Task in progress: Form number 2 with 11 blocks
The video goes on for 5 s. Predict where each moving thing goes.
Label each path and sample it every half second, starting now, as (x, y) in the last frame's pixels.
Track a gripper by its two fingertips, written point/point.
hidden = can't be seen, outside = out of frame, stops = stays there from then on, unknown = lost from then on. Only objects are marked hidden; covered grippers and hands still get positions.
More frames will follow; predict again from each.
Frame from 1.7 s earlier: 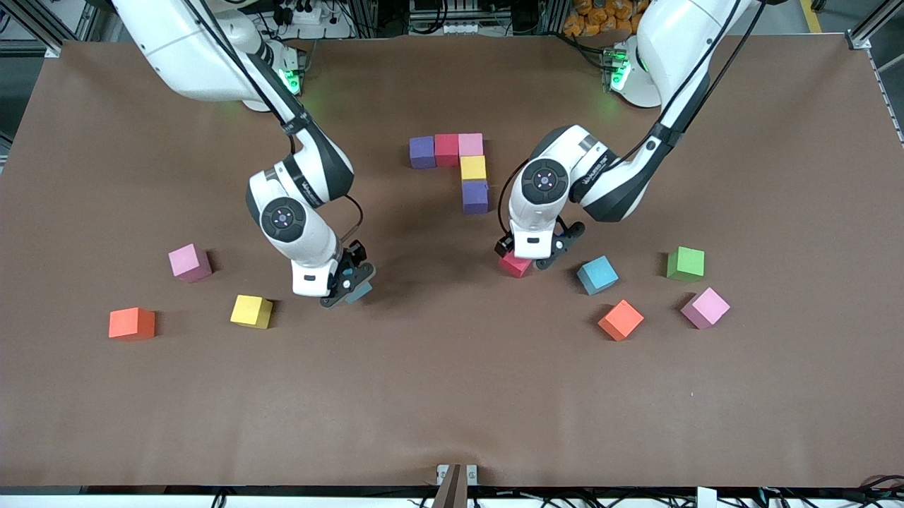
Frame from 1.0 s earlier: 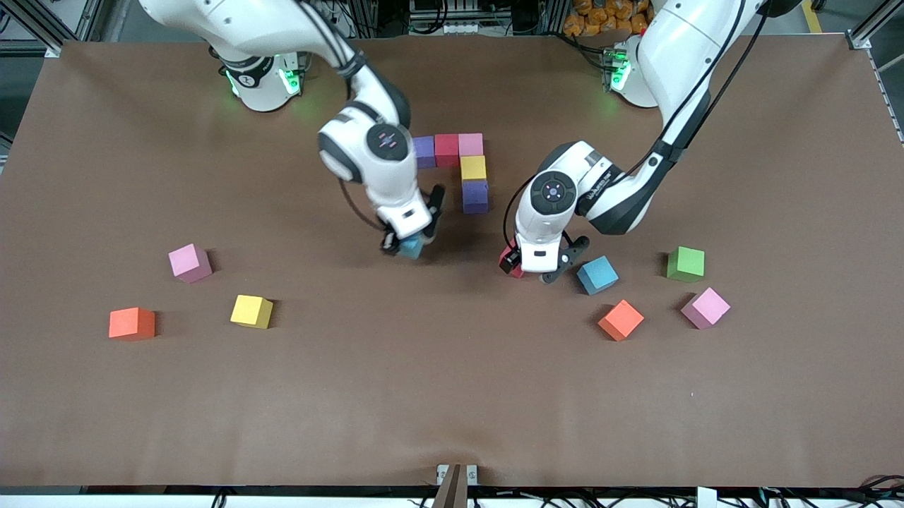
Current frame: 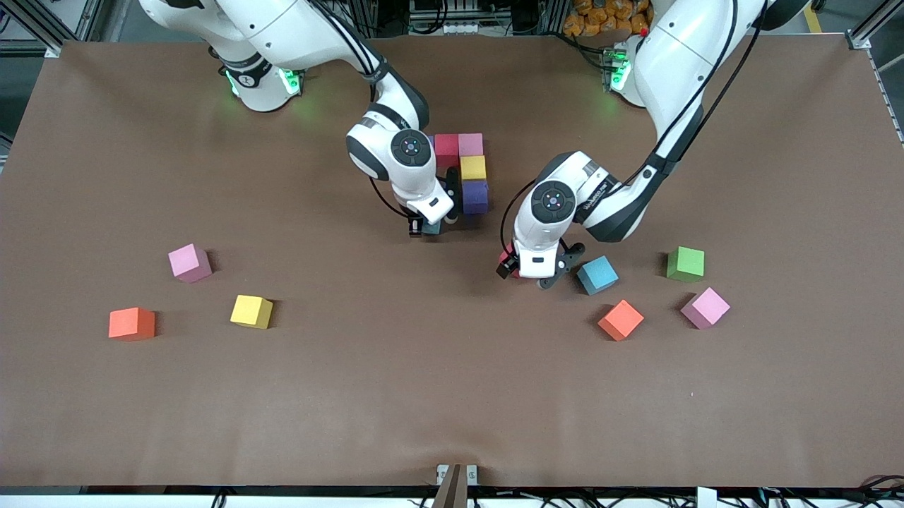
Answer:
blue block: (431, 222) (441, 210) (451, 201) stops
red block: (516, 261) (516, 261) (513, 262) (509, 264) (495, 252) (492, 234) (498, 229) (496, 227) (488, 220) (474, 210) (450, 201)
robot's left gripper: (508, 271)/(532, 246) (509, 270)/(529, 249) (508, 268)/(525, 252) (504, 269)/(520, 253) (492, 260)/(505, 241) (489, 241)/(501, 220) (497, 238)/(508, 217) (496, 237)/(508, 215) (486, 228)/(497, 206) (476, 220)/(484, 197) (450, 212)/(453, 188)
robot's right gripper: (416, 230)/(416, 212) (425, 220)/(424, 202) (435, 211)/(434, 194) (436, 210)/(435, 193) (437, 211)/(436, 193) (438, 211)/(437, 194) (444, 218)/(441, 187) (441, 220)/(439, 189) (426, 225)/(426, 192) (357, 260)/(368, 225) (266, 293)/(291, 260)

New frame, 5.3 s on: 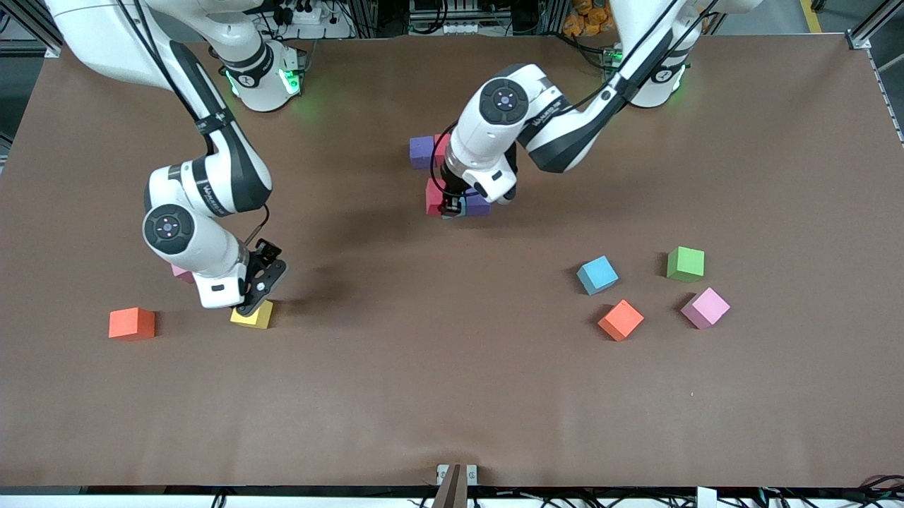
red block: (439, 199) (425, 199) (414, 194) (415, 199) (421, 203) stops
pink block: (189, 262) (189, 262) (189, 262) (193, 264) (194, 264) (196, 264) (210, 266) (239, 270) (263, 272) (282, 271) (301, 270)
robot's left gripper: (442, 209)/(443, 185) (430, 210)/(428, 186) (418, 204)/(415, 181) (420, 210)/(417, 187) (424, 212)/(422, 190) (427, 215)/(426, 194) stops
robot's right gripper: (246, 297)/(273, 265) (167, 299)/(202, 275) (170, 288)/(206, 271) (175, 277)/(209, 261) (176, 273)/(207, 258) (182, 270)/(203, 260) (185, 271)/(205, 261) (214, 275)/(236, 267) (267, 274)/(289, 267) (282, 271)/(304, 265) (298, 275)/(319, 268)

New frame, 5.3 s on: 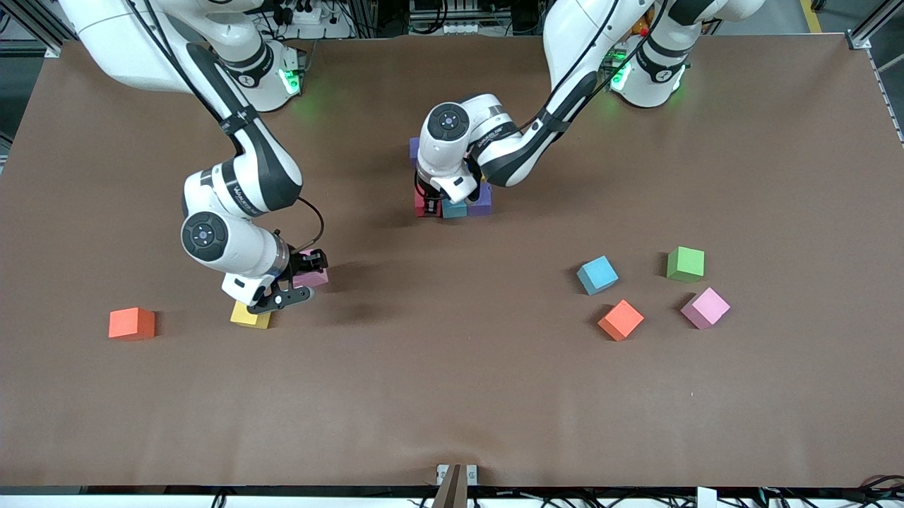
pink block: (311, 270) (315, 268) (328, 264) (358, 261) (378, 258) (405, 249) (421, 240) (424, 237) stops
robot's left gripper: (428, 211)/(429, 190) (429, 212)/(430, 189) (427, 218)/(429, 185) (429, 216)/(431, 183) (443, 208)/(451, 173) (488, 218)/(507, 184) (549, 254)/(575, 223) (579, 277)/(608, 252) (580, 282)/(610, 259) (585, 288)/(615, 265) (586, 294)/(615, 271)
robot's right gripper: (298, 275)/(320, 269) (301, 274)/(323, 267) (315, 270)/(336, 264) (344, 266)/(366, 262) (364, 264)/(386, 259) (400, 243)/(422, 240) (412, 243)/(433, 241) (413, 241)/(434, 241) stops

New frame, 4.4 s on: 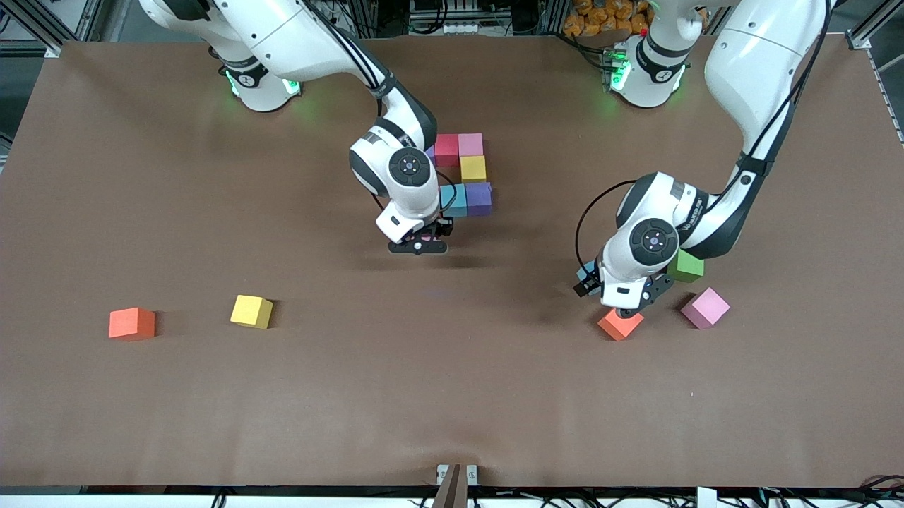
blue block: (597, 275) (597, 275) (596, 275) (590, 276) (562, 274) (538, 267) hidden hidden hidden hidden hidden
robot's left gripper: (585, 287)/(614, 264) (587, 293)/(616, 271) (582, 293)/(610, 271) (582, 289)/(602, 274) (552, 286)/(573, 273) (516, 273)/(538, 263) (493, 265)/(516, 258) (479, 266)/(501, 258) (455, 264)/(478, 257) (445, 264)/(467, 258) (432, 265)/(455, 260)
robot's right gripper: (414, 237)/(435, 238) (415, 236)/(436, 236) (415, 235)/(436, 235) (416, 232)/(436, 231) (416, 230)/(437, 230) (408, 228)/(441, 227) (404, 229)/(440, 229) (377, 244)/(415, 245) (313, 277)/(351, 284) (254, 298)/(291, 304) (230, 305)/(267, 307)

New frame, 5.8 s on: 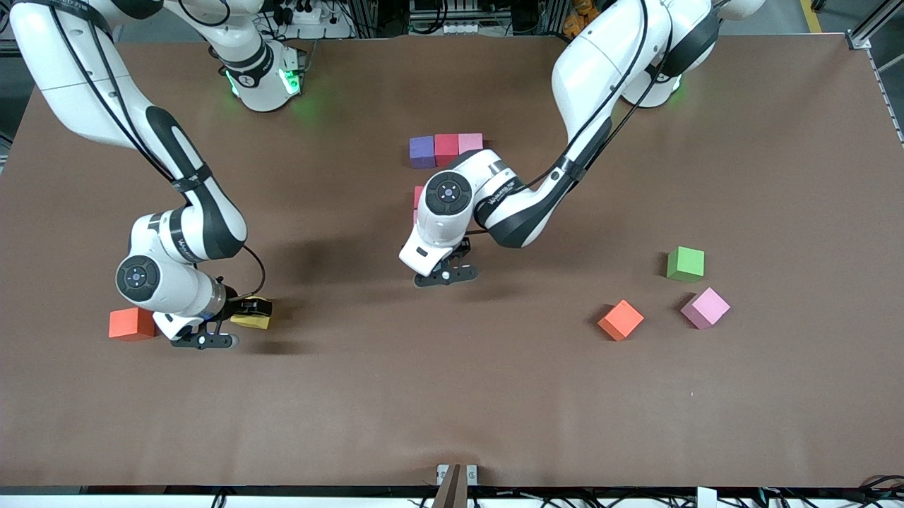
yellow block: (251, 312) (251, 312) (251, 312) (251, 312) (260, 312) (267, 312) (268, 312) (268, 309) (280, 308) (320, 285) (381, 255)
robot's left gripper: (421, 264)/(444, 260) (422, 265)/(445, 261) (422, 263)/(445, 259) (420, 262)/(444, 258) (418, 259)/(442, 256) (417, 257)/(442, 254) (416, 256)/(445, 252) (412, 257)/(448, 251) (406, 261)/(443, 256) (459, 281)/(499, 270) (547, 300)/(589, 291)
robot's right gripper: (230, 312)/(266, 312) (231, 312)/(266, 312) (234, 308)/(269, 309) (242, 309)/(264, 309) (251, 306)/(272, 309) (259, 306)/(278, 310) (259, 307)/(279, 310) (259, 305)/(279, 308) (270, 302)/(289, 306) (310, 277)/(330, 284) (373, 241)/(392, 253)

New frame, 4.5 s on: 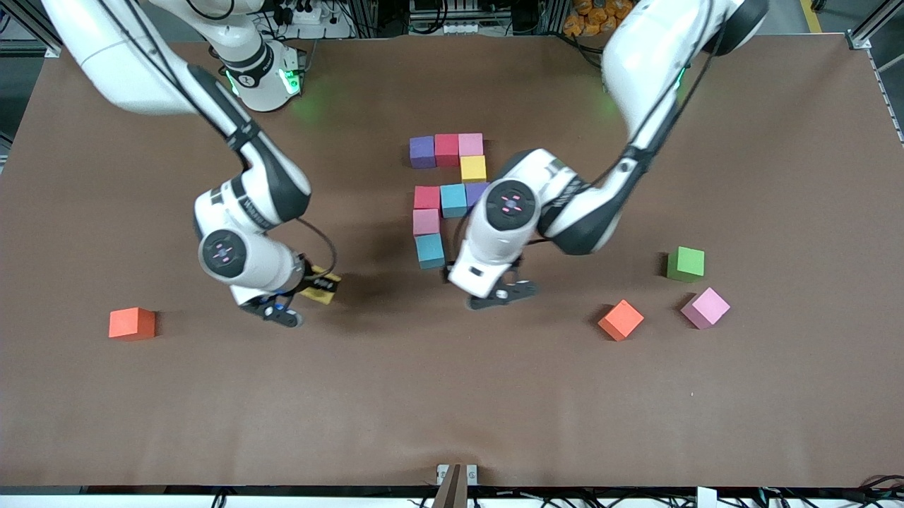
yellow block: (321, 285) (382, 255) (436, 231) (460, 231) (465, 241) (463, 247) (459, 250) stops
orange block: (620, 320) hidden hidden (620, 320) (620, 320) (620, 321) (620, 323) (618, 324) (592, 318) (570, 306) (568, 295)
robot's left gripper: (461, 281)/(500, 270) (549, 300)/(590, 291) (602, 315)/(645, 319) (616, 314)/(654, 331) (611, 306)/(646, 327) (609, 308)/(642, 331) (614, 309)/(641, 330) (616, 313)/(636, 328) (589, 307)/(608, 322) (568, 291)/(585, 308) (568, 280)/(584, 298)
robot's right gripper: (311, 277)/(331, 284) (374, 241)/(393, 252) (434, 214)/(451, 227) (459, 214)/(472, 230) (465, 229)/(472, 248) (463, 237)/(469, 256) (461, 243)/(466, 261) stops

